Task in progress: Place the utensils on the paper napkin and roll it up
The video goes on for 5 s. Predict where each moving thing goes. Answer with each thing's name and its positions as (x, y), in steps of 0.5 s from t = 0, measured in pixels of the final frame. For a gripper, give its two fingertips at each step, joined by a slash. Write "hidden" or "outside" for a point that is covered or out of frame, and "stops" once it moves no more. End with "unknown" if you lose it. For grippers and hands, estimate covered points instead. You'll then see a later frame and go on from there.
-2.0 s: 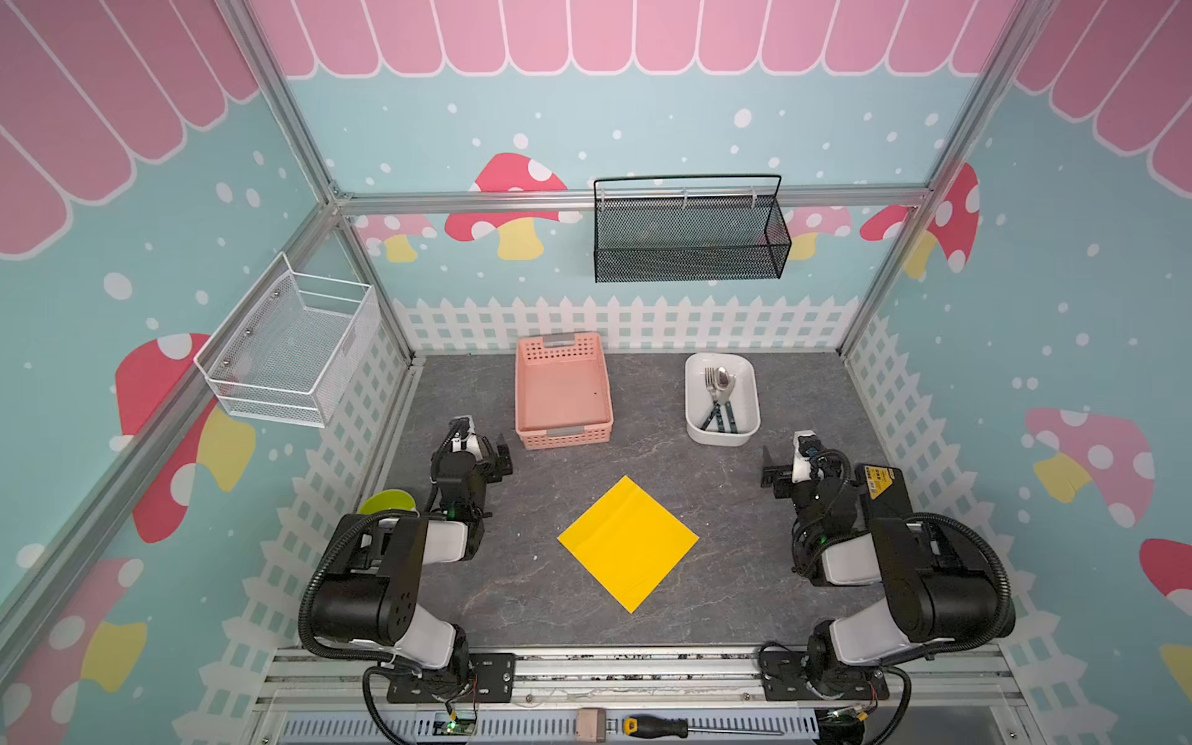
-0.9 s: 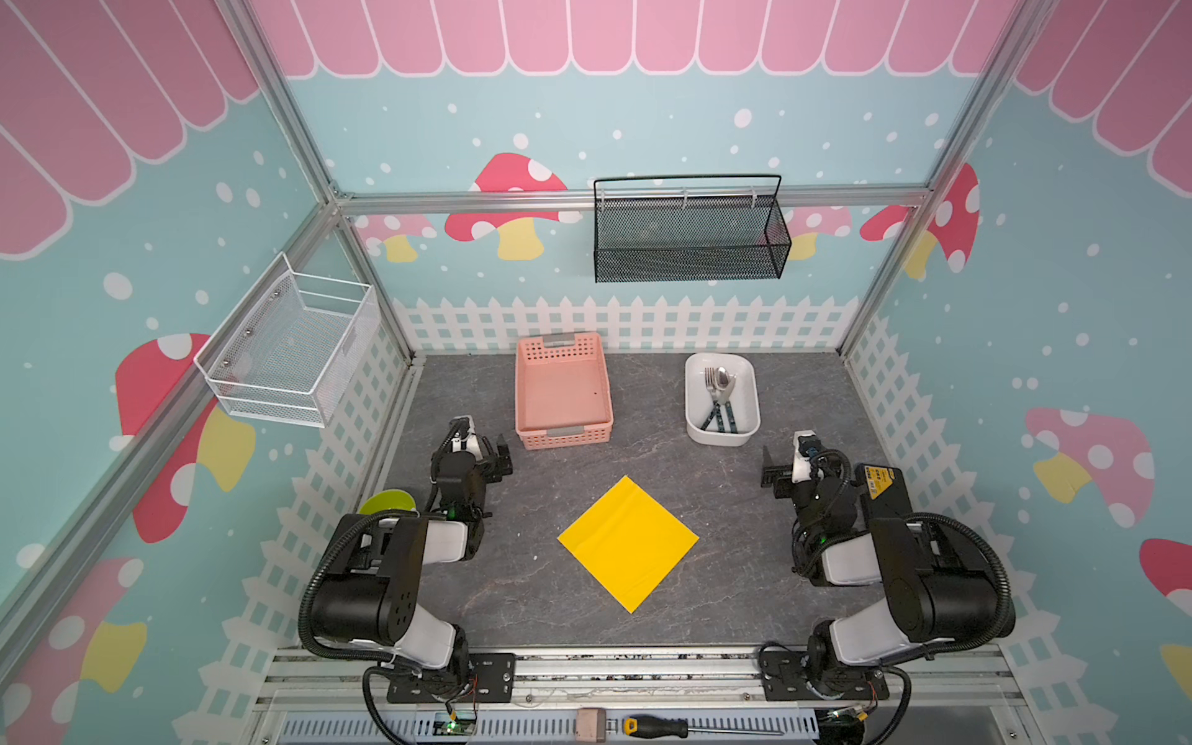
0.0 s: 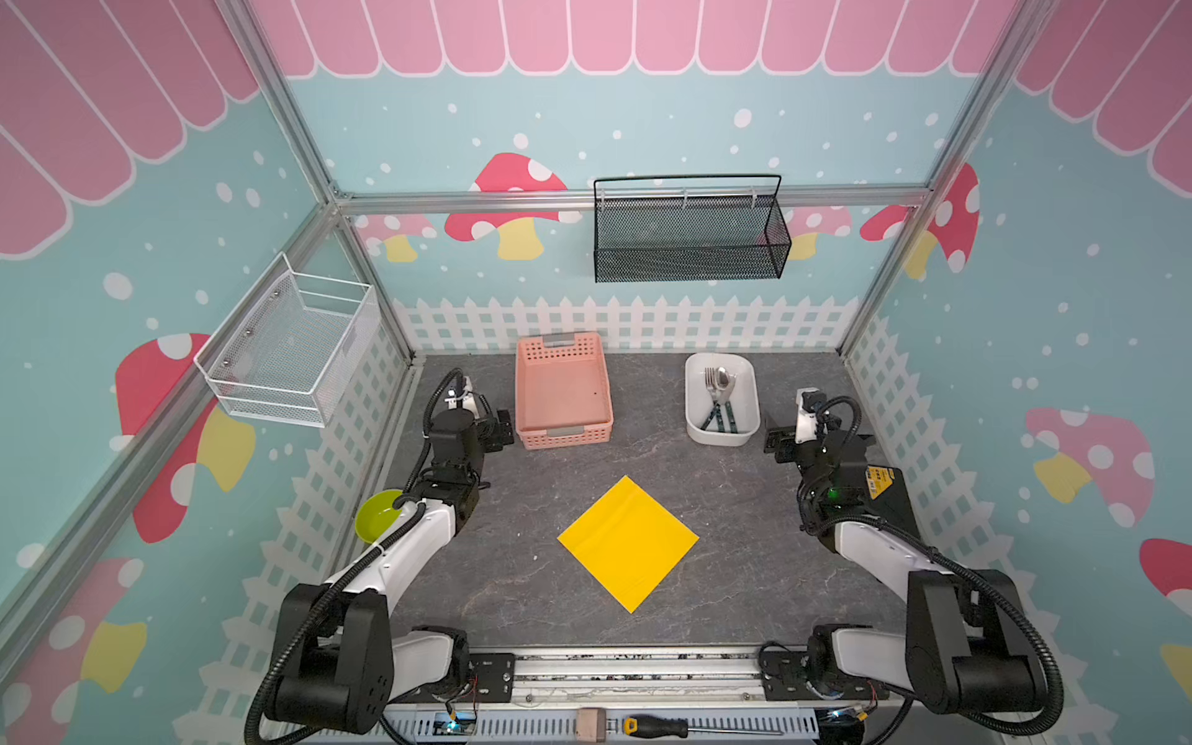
right gripper: (771, 423)/(819, 423) (747, 395)/(793, 397) (734, 387)/(767, 389) (721, 393)/(741, 395) (717, 395)/(734, 395) stops

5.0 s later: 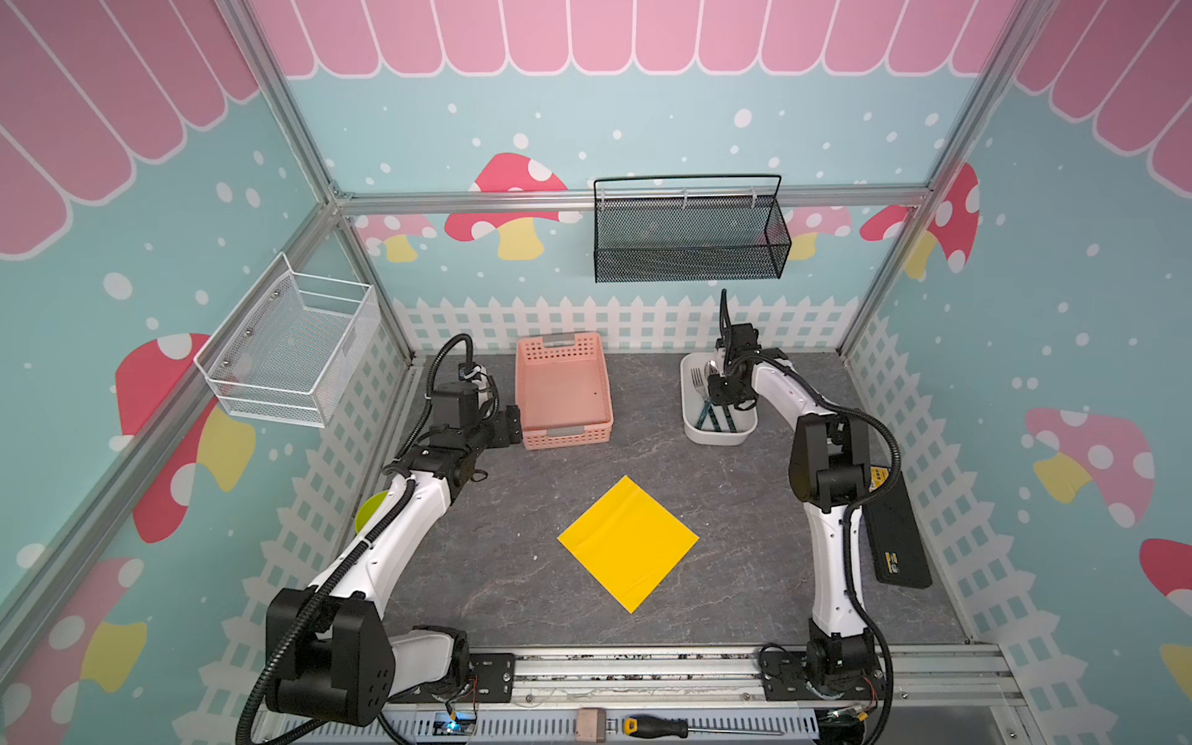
spoon with teal handle: (723, 395) (733, 393) (743, 391) (747, 389) (755, 383) (754, 372) (747, 359) (706, 408) (657, 479) (622, 519) (616, 521)
right gripper: (717, 395)/(726, 395) (726, 391)/(736, 391) (736, 387)/(745, 387) (739, 386)/(749, 386) (747, 382)/(757, 380) (748, 374)/(757, 373) (743, 365)/(752, 365) (702, 412)/(712, 412) (653, 484)/(662, 484) (617, 518)/(626, 518) (611, 520)/(620, 520)

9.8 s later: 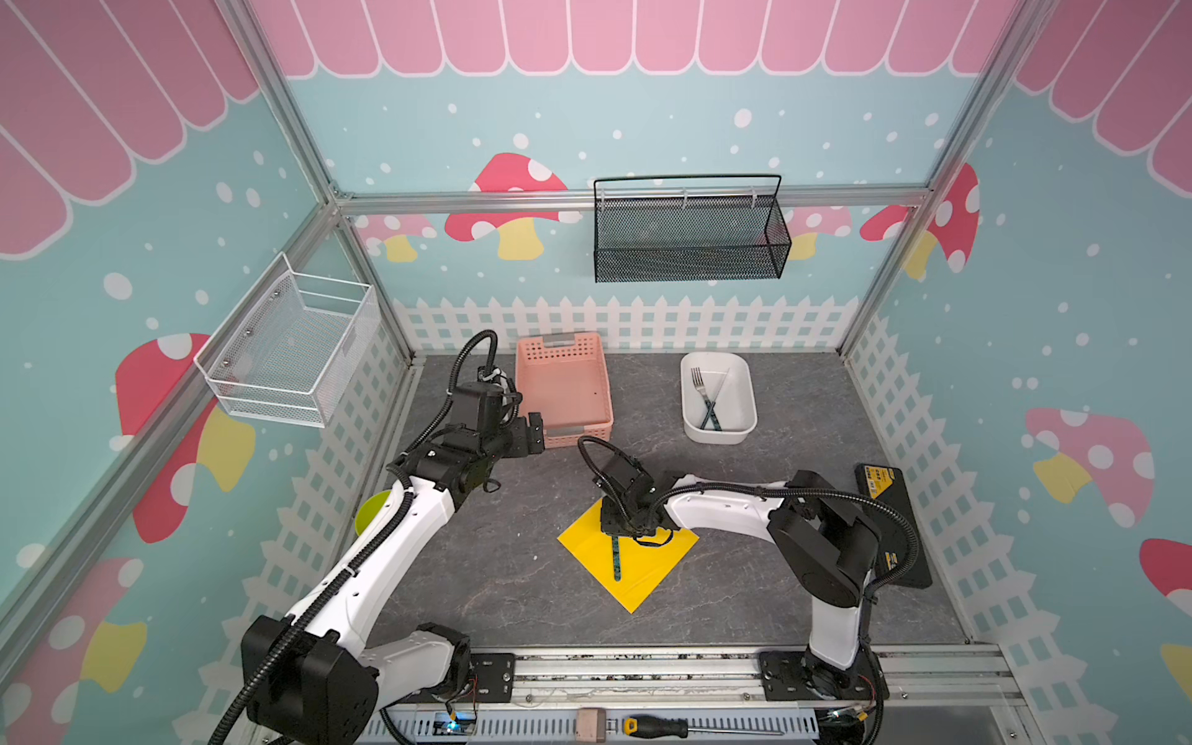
left gripper: (486, 427)/(536, 428) (487, 427)/(538, 428) (488, 427)/(538, 428) (488, 427)/(538, 428) (481, 419)/(531, 421) (472, 409)/(523, 411) (469, 408)/(520, 409) (468, 412)/(518, 412) stops
right gripper: (609, 525)/(618, 525) (607, 525)/(621, 525) (605, 525)/(622, 525) (605, 525)/(622, 525) (612, 508)/(629, 509) (651, 464)/(668, 466) (689, 419)/(706, 420) (694, 394)/(710, 394) (696, 392)/(712, 392) (697, 398)/(713, 396) (701, 403)/(713, 400)

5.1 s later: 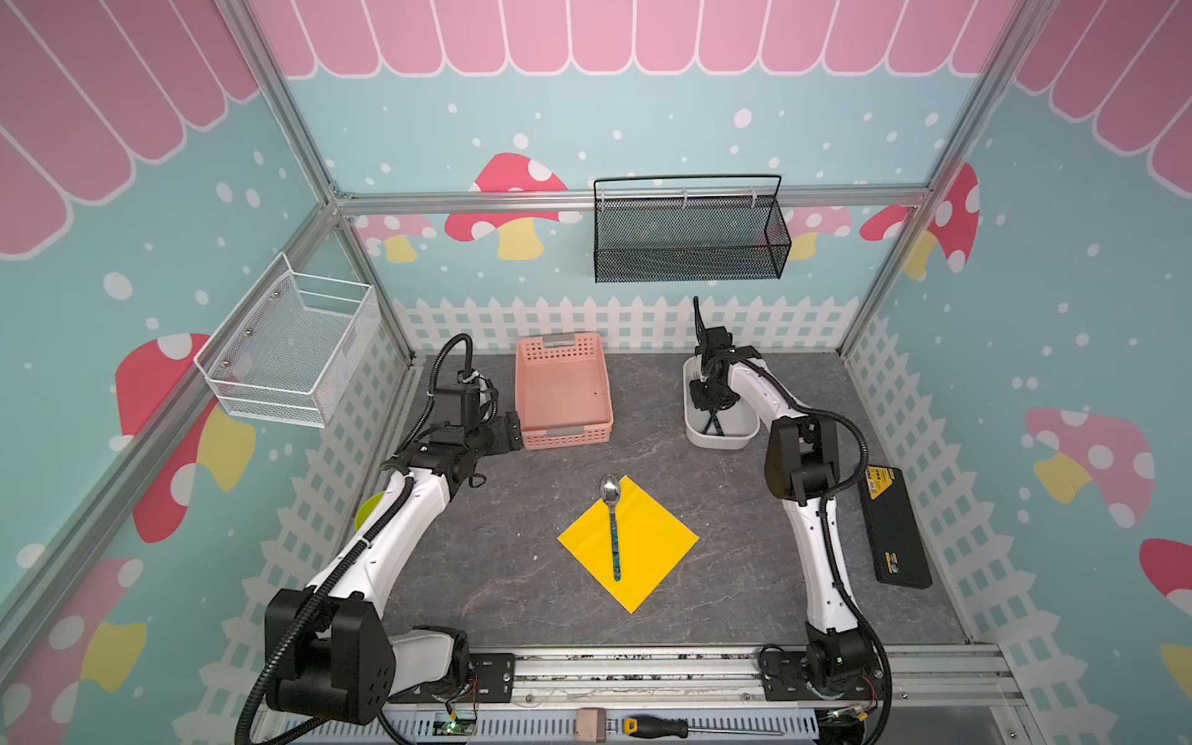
fork with teal handle: (710, 404) (710, 406) (712, 404) (715, 402) (717, 400) (701, 412) (702, 410) (689, 409) (669, 445) (653, 482) (638, 503)
left gripper: (466, 417)/(514, 417) (466, 417)/(514, 417) (465, 417)/(514, 417) (464, 417)/(513, 417) (464, 417)/(512, 417) (464, 417)/(512, 417) (464, 417)/(512, 417) (465, 417)/(513, 417) (469, 417)/(517, 417) (483, 426)/(533, 429) (485, 428)/(533, 432)
right gripper: (702, 404)/(713, 400) (704, 404)/(713, 402) (705, 401)/(715, 399) (707, 398)/(716, 395) (708, 395)/(717, 391) (693, 412)/(703, 406) (692, 412)/(702, 405) (680, 415)/(690, 408) (664, 449)/(674, 445) (649, 482)/(659, 479) (634, 497)/(644, 497)

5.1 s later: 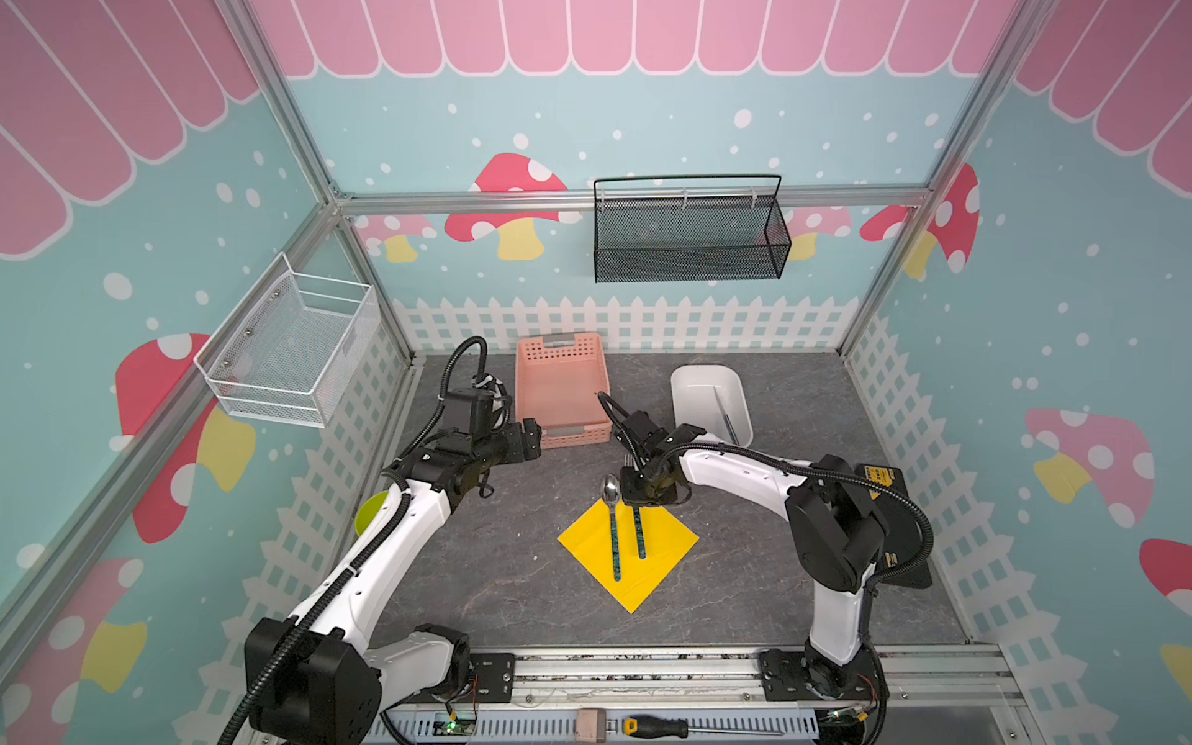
fork with teal handle: (635, 507) (636, 515) (636, 520) (634, 522) (633, 525) stops

